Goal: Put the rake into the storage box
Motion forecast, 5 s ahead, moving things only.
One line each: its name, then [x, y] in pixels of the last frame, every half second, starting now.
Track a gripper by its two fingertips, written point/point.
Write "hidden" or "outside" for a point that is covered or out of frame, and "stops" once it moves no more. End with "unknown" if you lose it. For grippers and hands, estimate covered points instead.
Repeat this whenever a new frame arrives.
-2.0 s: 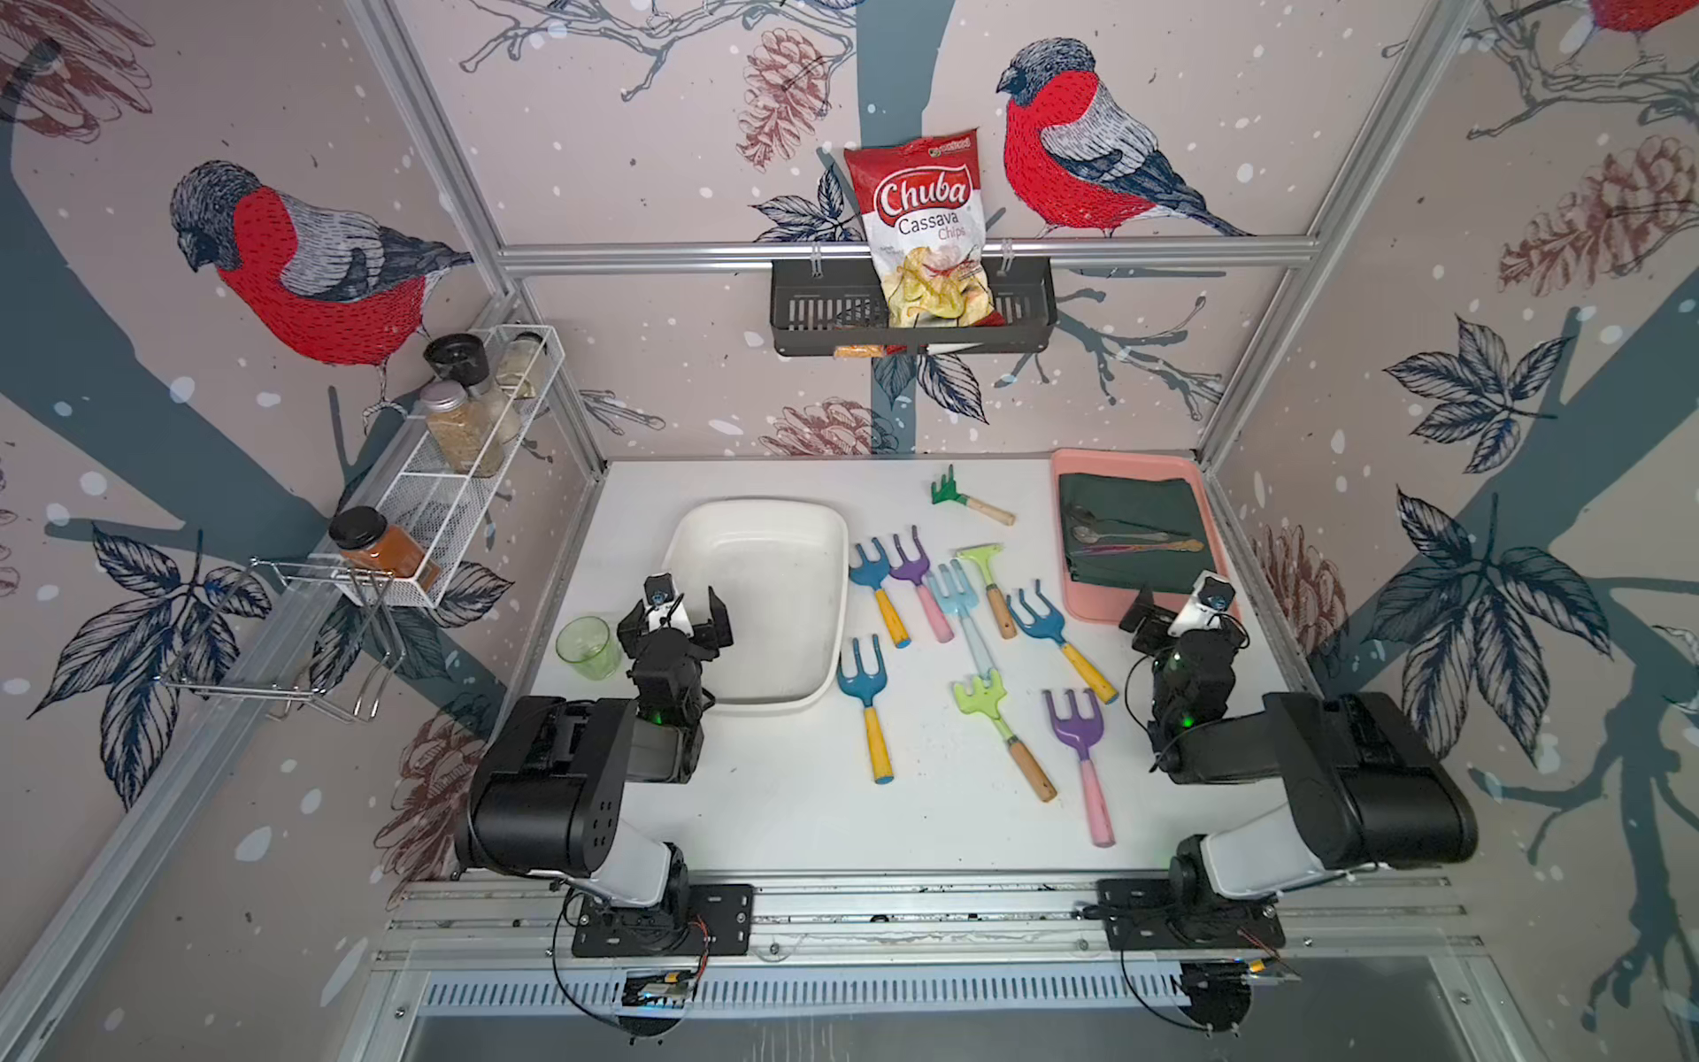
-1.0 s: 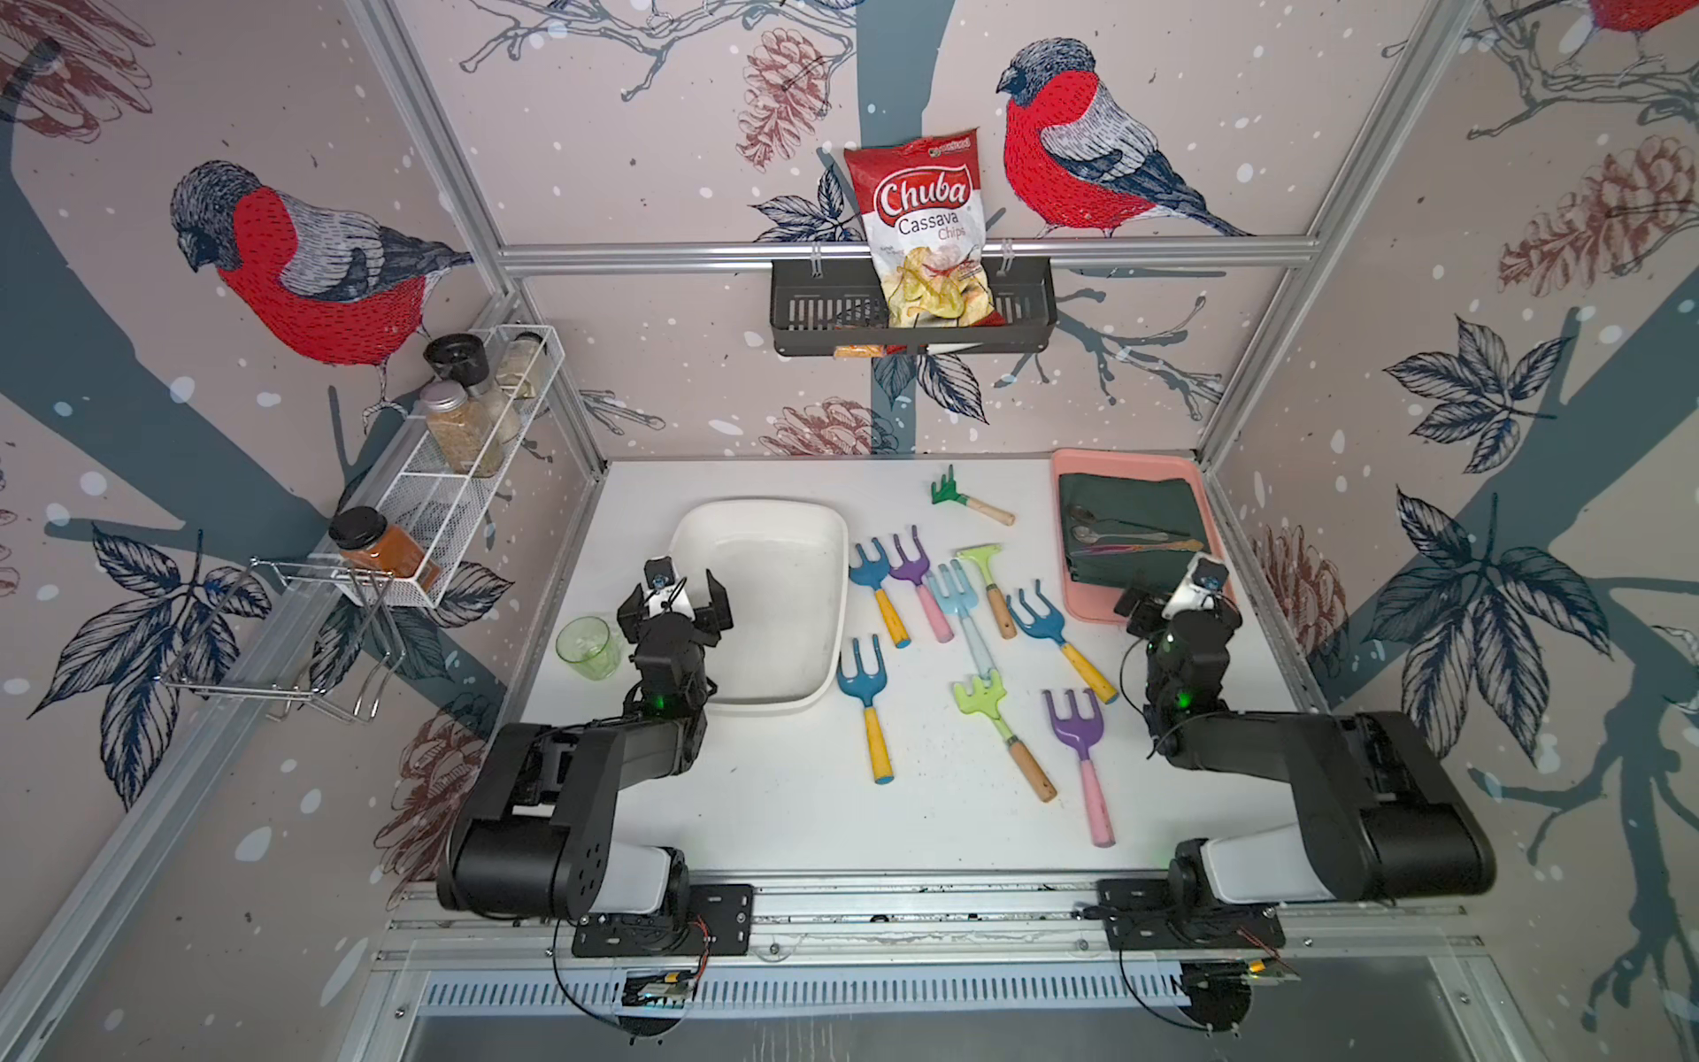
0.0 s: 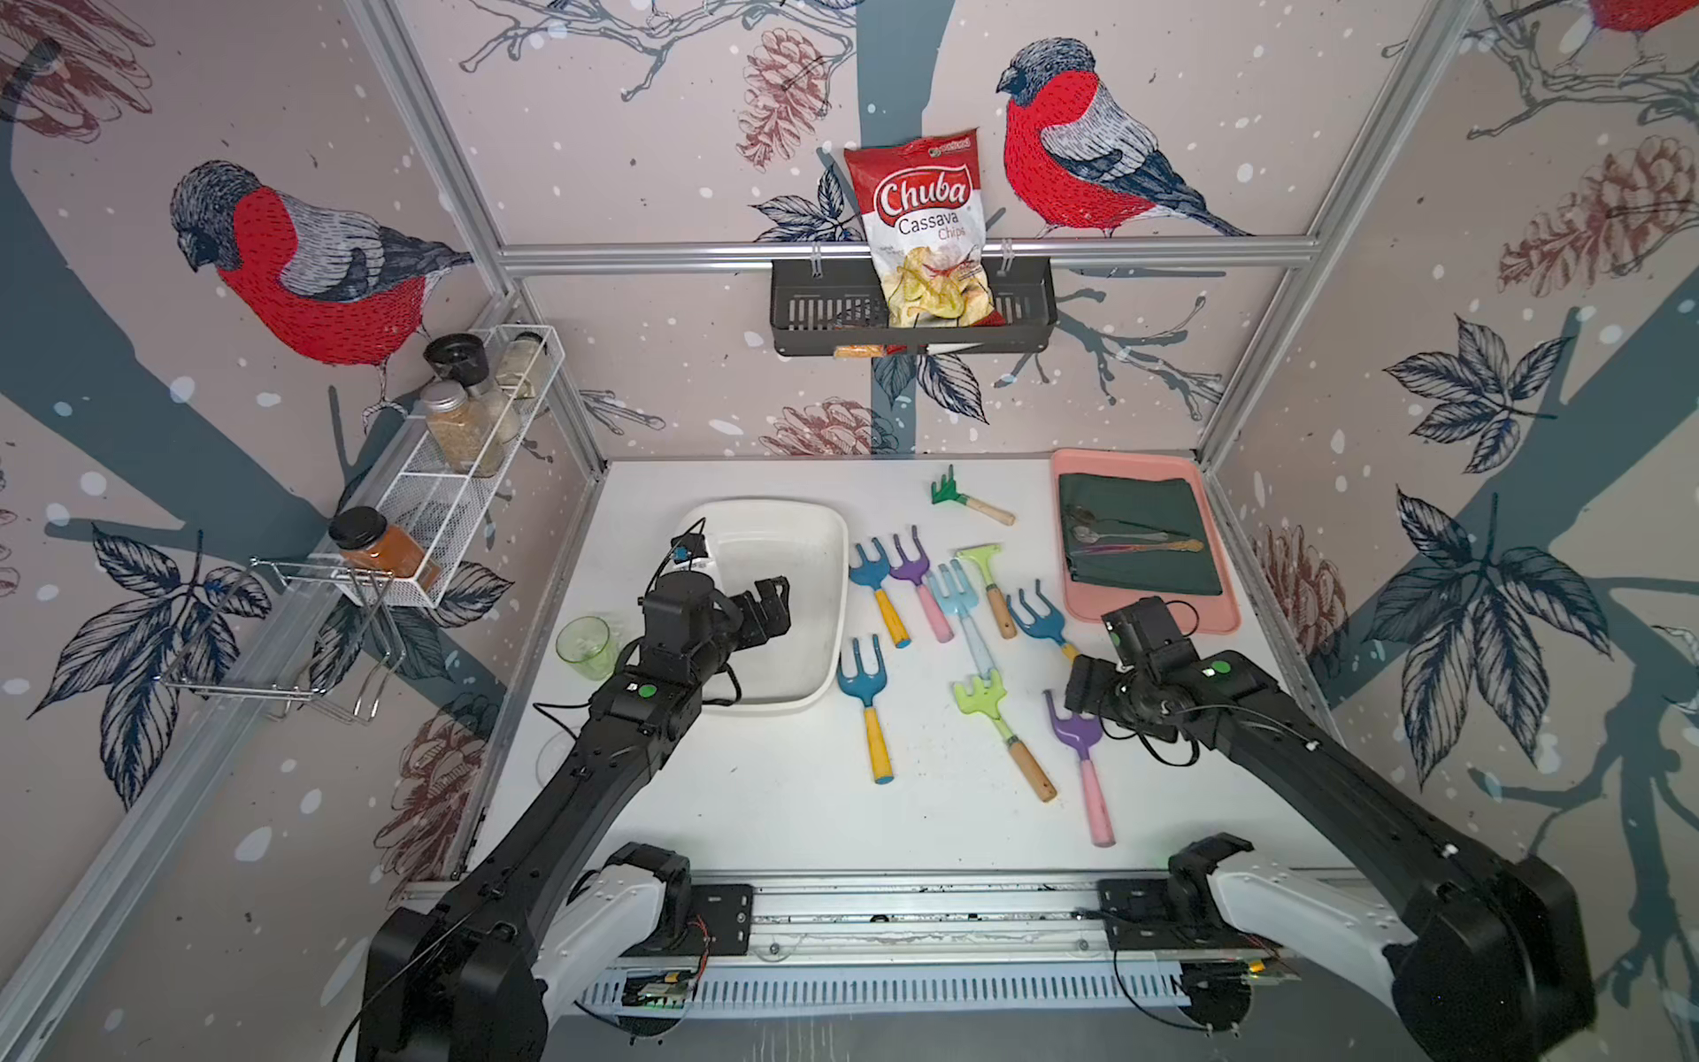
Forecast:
purple hand fork with pink handle: [1083, 759] [1083, 759] [1083, 759] [1080, 759] [1078, 759] [1056, 731] [971, 653] [908, 621] [889, 619] [887, 619] [823, 570]
robot's left gripper: [728, 598]/[785, 583] [752, 619]/[804, 601] [764, 626]/[813, 609] [765, 627]/[813, 608] [772, 626]/[816, 608] [785, 618]/[827, 602] [833, 574]/[866, 560] [849, 588]/[873, 577] [859, 593]/[870, 587] [866, 587]/[868, 586] [807, 533]/[810, 532]
robot's right gripper: [1070, 690]/[1132, 711] [1064, 756]/[1116, 776] [1077, 782]/[1115, 797] [1073, 783]/[1101, 793] [1072, 788]/[1091, 793] [1054, 763]/[1071, 767] [967, 669]/[983, 668] [902, 651]/[916, 648] [883, 649]/[898, 645] [873, 651]/[905, 641] [919, 614]/[973, 608]

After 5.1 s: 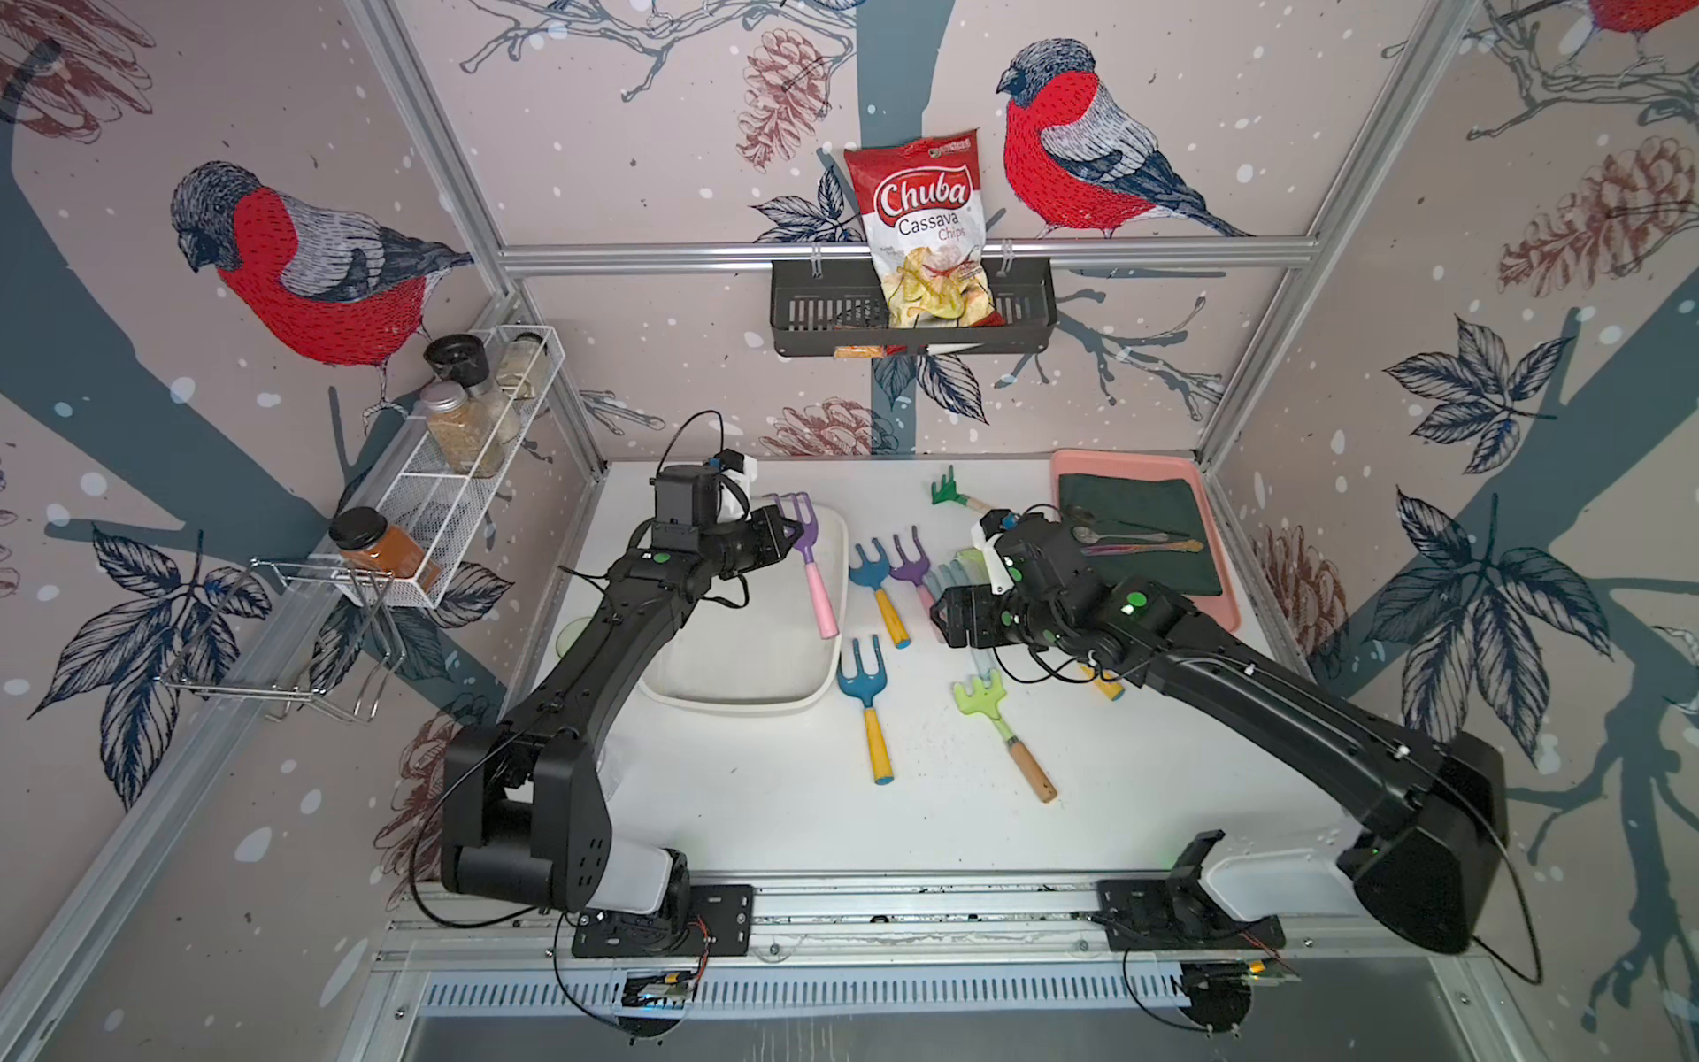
purple hand fork with pink handle: [810, 560] [810, 598] [810, 614] stops
lime rake with wooden handle: [1003, 730] [1003, 730] [1003, 730] [1003, 730] [1003, 730] [1003, 730] [1003, 730] [1003, 731] [1000, 721] [990, 693] [960, 656]
robot's left gripper: [798, 529]/[801, 528] [810, 567]/[813, 566] [810, 583]/[812, 583] [811, 589]/[815, 588] [802, 593]/[815, 589] [790, 599]/[817, 592] [778, 591]/[812, 583] [765, 567]/[802, 557] [772, 563]/[809, 553] [824, 585]/[859, 576] [870, 588]/[898, 580]
robot's right gripper: [933, 613]/[986, 608] [961, 617]/[1014, 615] [965, 622]/[1018, 618] [965, 621]/[1017, 618] [965, 620]/[1019, 616] [977, 634]/[1031, 629] [1005, 713]/[1060, 704] [1007, 761]/[1046, 752] [1007, 774]/[1029, 768] [995, 732]/[1012, 729] [946, 672]/[962, 670]

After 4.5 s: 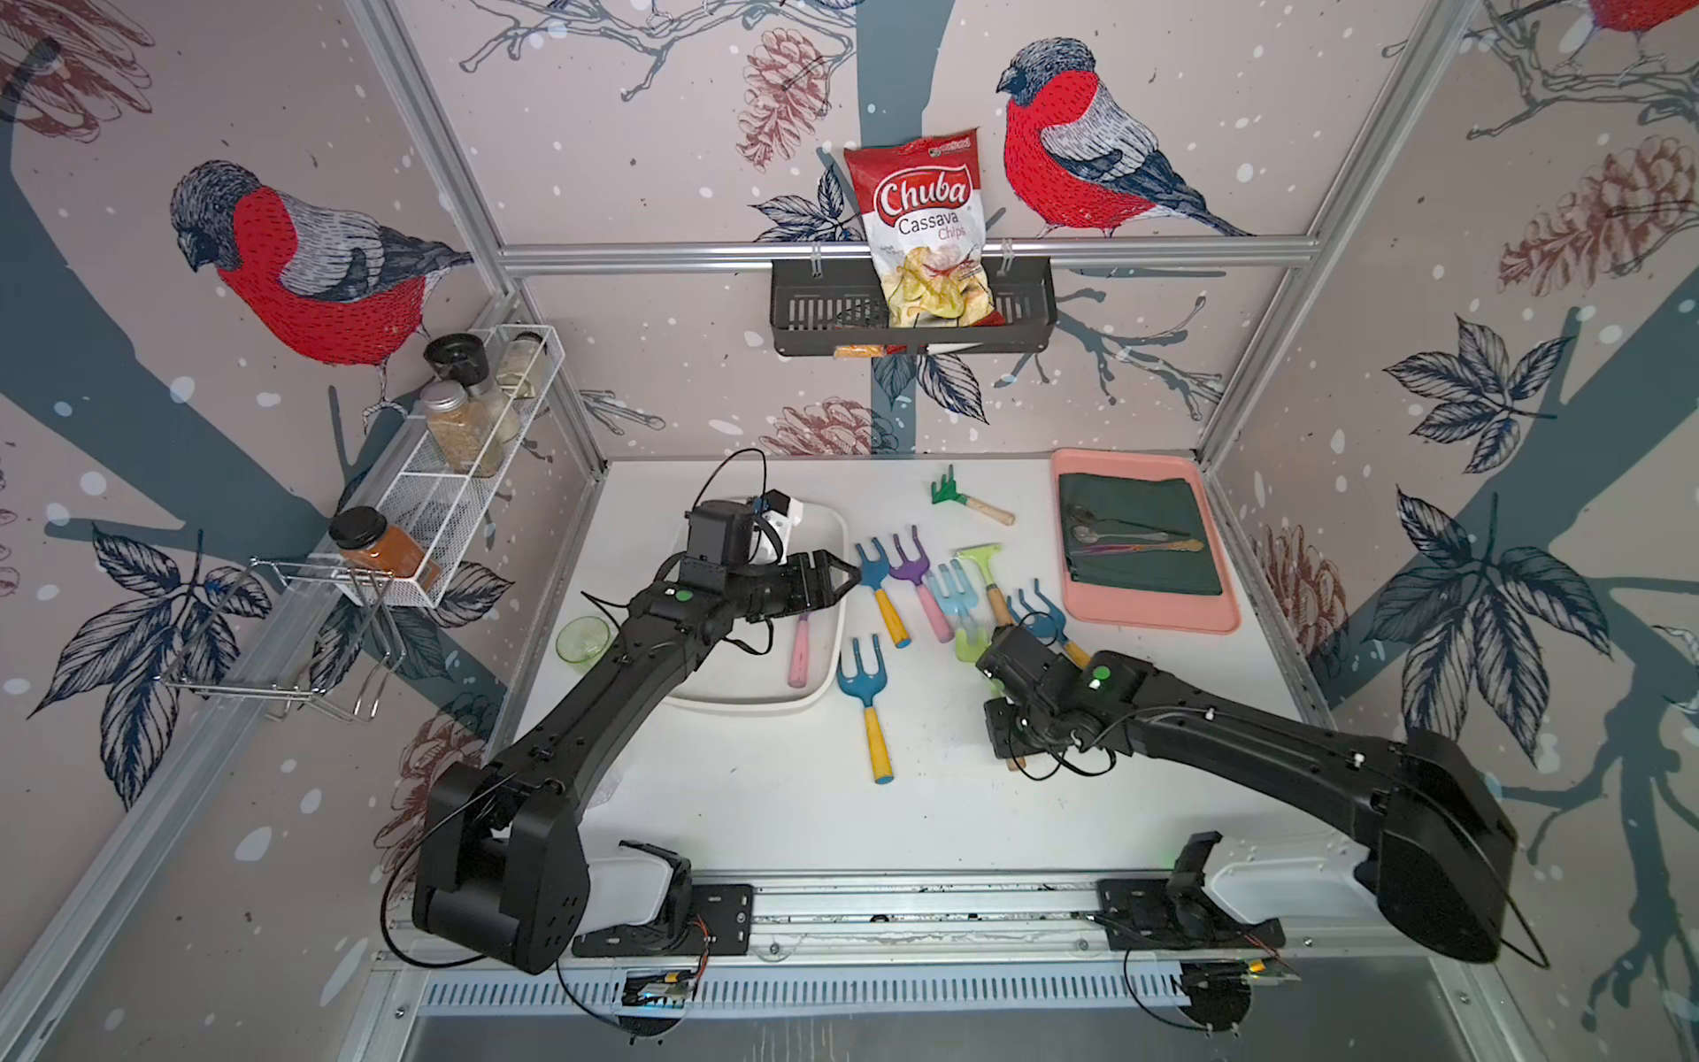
lime rake with wooden handle: [990, 693] [960, 656] [936, 629] [930, 629] [888, 620] [798, 601] [769, 616] stops
robot's left gripper: [824, 585]/[859, 576] [870, 588]/[898, 580] [891, 593]/[912, 587] [907, 584]/[909, 584] [887, 563]/[890, 562] [765, 553]/[768, 552] [756, 581]/[760, 580] [752, 577]/[755, 576] [749, 580]/[756, 577] [735, 573]/[760, 567] [724, 535]/[757, 526]
robot's right gripper: [995, 732]/[1012, 729] [946, 672]/[962, 670] [928, 667]/[944, 664] [925, 668]/[942, 665] [925, 645]/[971, 638] [969, 625]/[1015, 623] [972, 626]/[1018, 624] [973, 628]/[1018, 626] [966, 630]/[1012, 627] [959, 644]/[1004, 639] [915, 709]/[960, 699]

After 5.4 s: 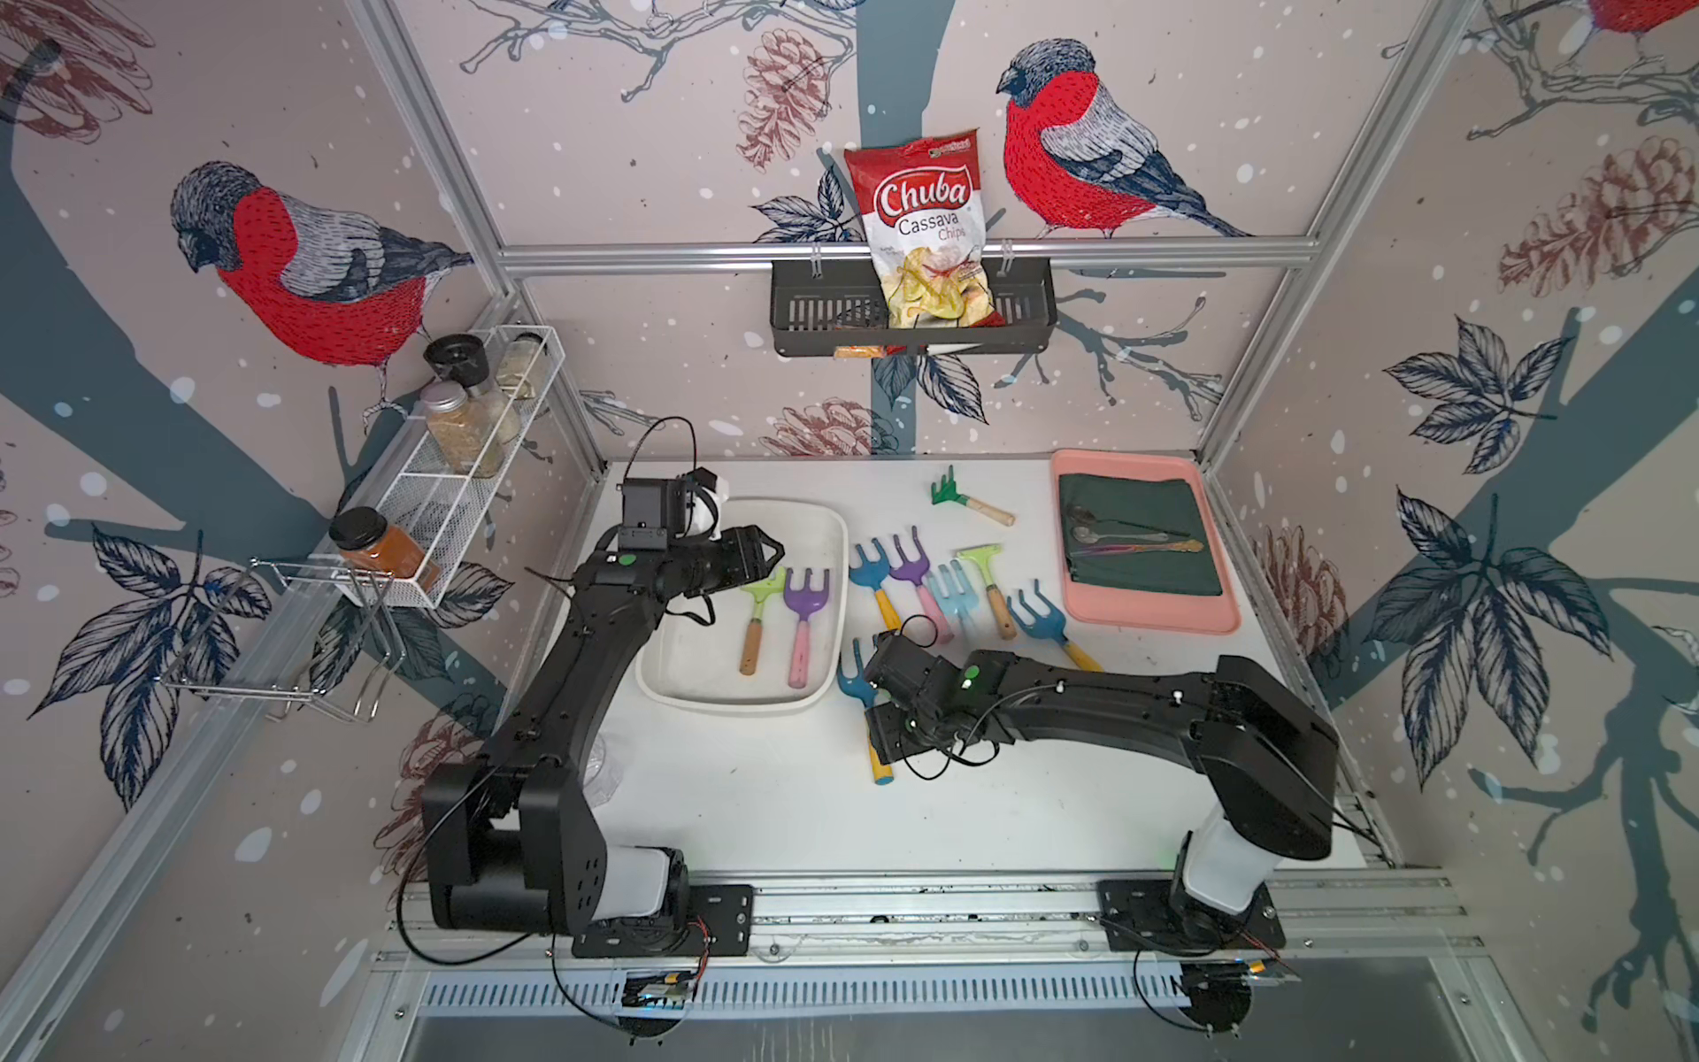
blue hand fork with yellow handle: [868, 704] [873, 706] [886, 700] [889, 641] [888, 615] [884, 611] [860, 579] [757, 571] [761, 611] stops
robot's left gripper: [745, 560]/[780, 550] [747, 578]/[781, 565] [769, 586]/[803, 573] [817, 594]/[849, 584] [847, 591]/[866, 585] [868, 581]/[870, 580] [845, 552]/[847, 551] [746, 547]/[748, 546] [752, 591]/[754, 590] [752, 596]/[754, 595] [738, 597]/[755, 590]
robot's right gripper: [873, 740]/[915, 726] [869, 754]/[891, 744] [890, 747]/[905, 742] [897, 675]/[914, 673] [881, 659]/[896, 657] [876, 657]/[893, 655] [874, 636]/[919, 632] [920, 630]/[960, 631] stops

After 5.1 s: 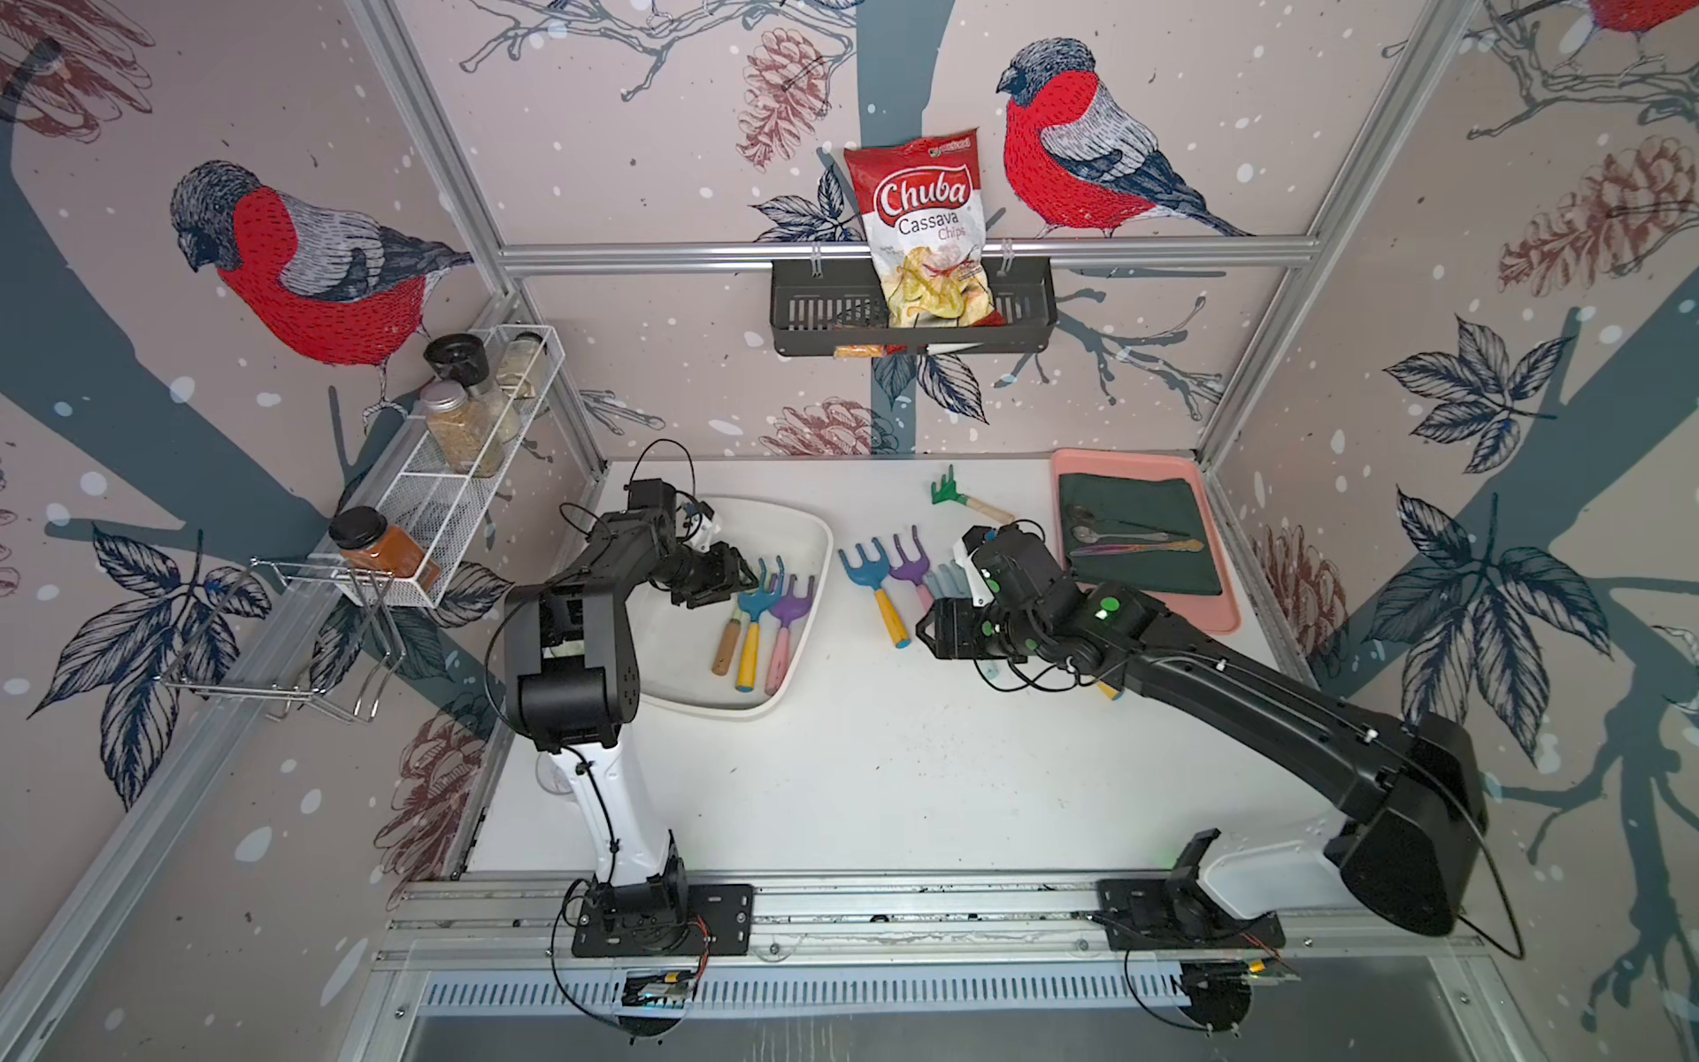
purple hand fork with pink handle: [786, 632] [786, 632] [788, 632] [803, 632] [827, 631] stops
lime rake with wooden handle: [735, 616] [735, 616] [737, 617] [752, 620] [773, 623] stops
blue hand fork with yellow handle: [754, 621] [751, 624] [751, 625] [766, 627] [793, 628] stops
white storage box: [719, 608] [719, 608] [721, 608] [736, 610] [758, 616] stops
robot's left gripper: [731, 594]/[756, 584] [736, 587]/[772, 573] [777, 644]/[824, 623] [822, 654]/[869, 635] [848, 645]/[895, 626] [786, 624]/[832, 599] [772, 642]/[817, 617] [768, 643]/[810, 619] [771, 639]/[812, 615] [793, 607]/[826, 582] [824, 590]/[845, 570]
robot's right gripper: [918, 630]/[959, 630] [917, 630]/[958, 630] [915, 627]/[957, 626] [940, 626]/[982, 627] [944, 626]/[984, 625] [897, 620]/[930, 615] [884, 631]/[910, 625] [891, 636]/[904, 633] [902, 636]/[917, 633] [909, 627]/[925, 624] [888, 655]/[903, 652]

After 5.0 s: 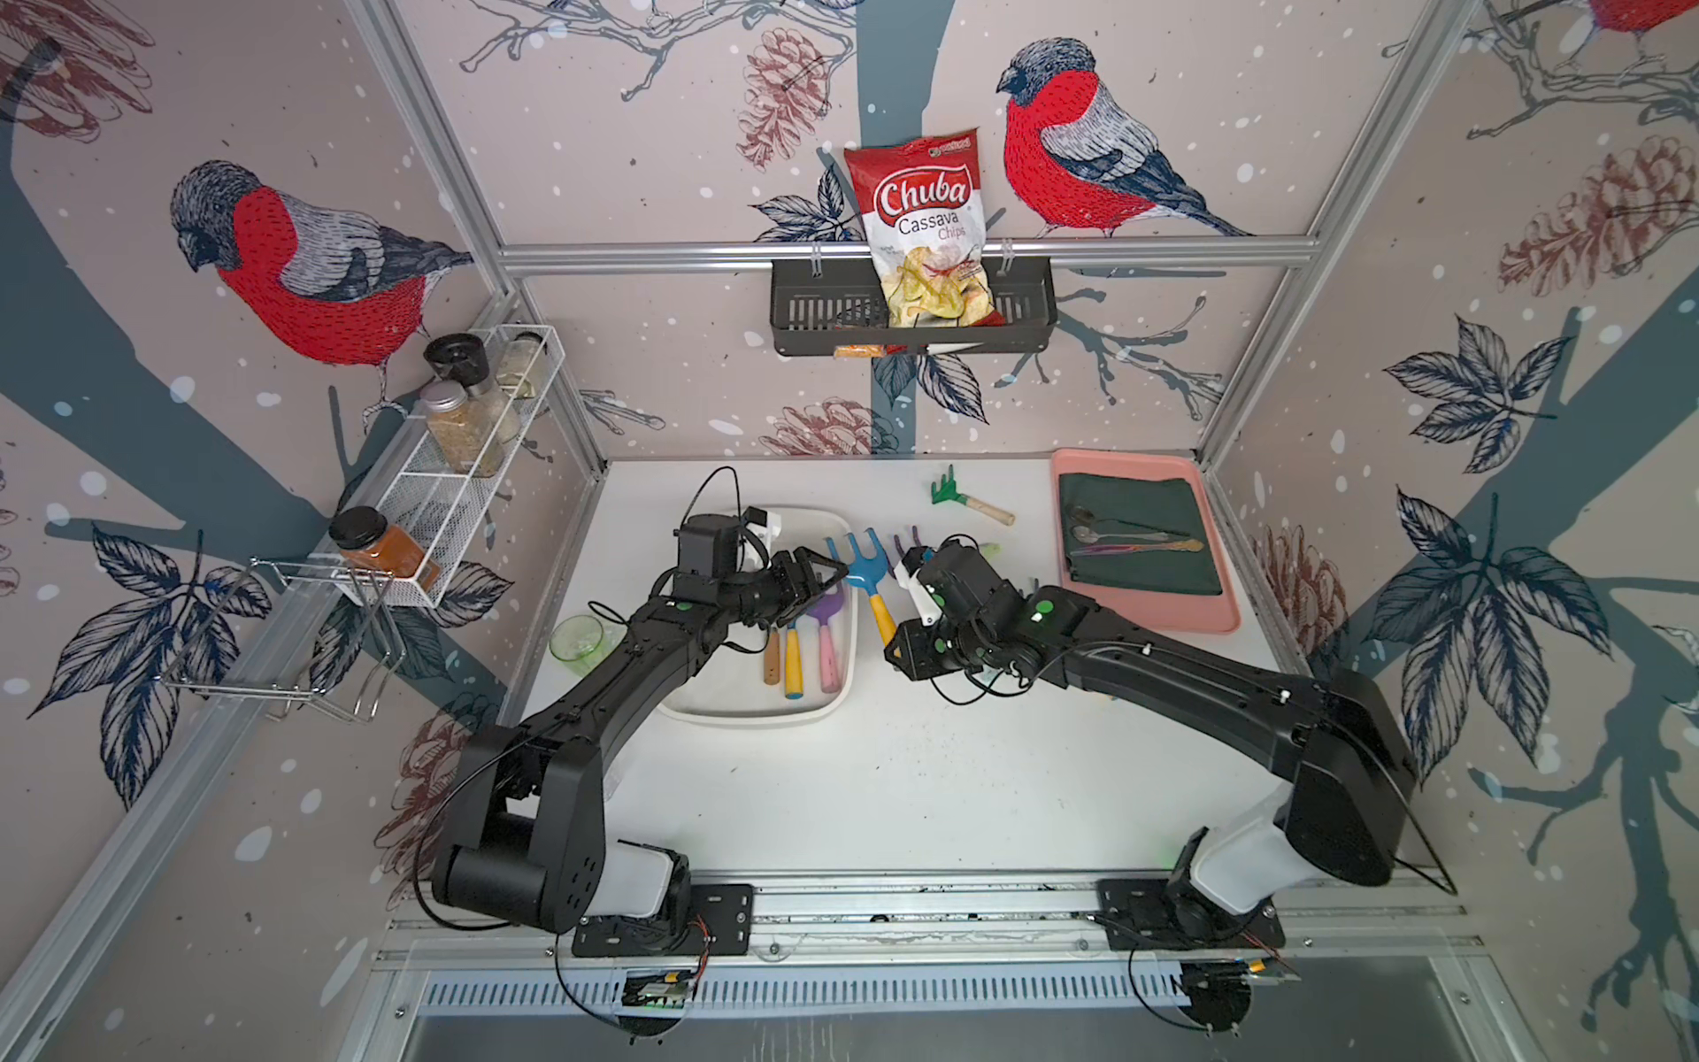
blue claw rake with yellow handle: [871, 589] [871, 592] [862, 599] [796, 571] [759, 619] [753, 625] [751, 632] [746, 646] [733, 650] stops
robot's left gripper: [822, 590]/[845, 570] [840, 581]/[852, 570] [846, 571]/[848, 569] [780, 535]/[782, 534] [752, 580]/[755, 579] [750, 588]/[752, 587] [746, 591]/[751, 589] [733, 591]/[752, 585] [707, 584]/[746, 573] [719, 563]/[759, 549] [737, 586]/[777, 571]
robot's right gripper: [888, 654]/[903, 650] [885, 661]/[901, 658] [873, 667]/[904, 660] [896, 646]/[934, 640] [900, 644]/[938, 639] [902, 644]/[940, 639] [903, 648]/[941, 643] [907, 648]/[944, 644] [934, 637]/[975, 636] [961, 639]/[995, 637] [967, 650]/[989, 647]

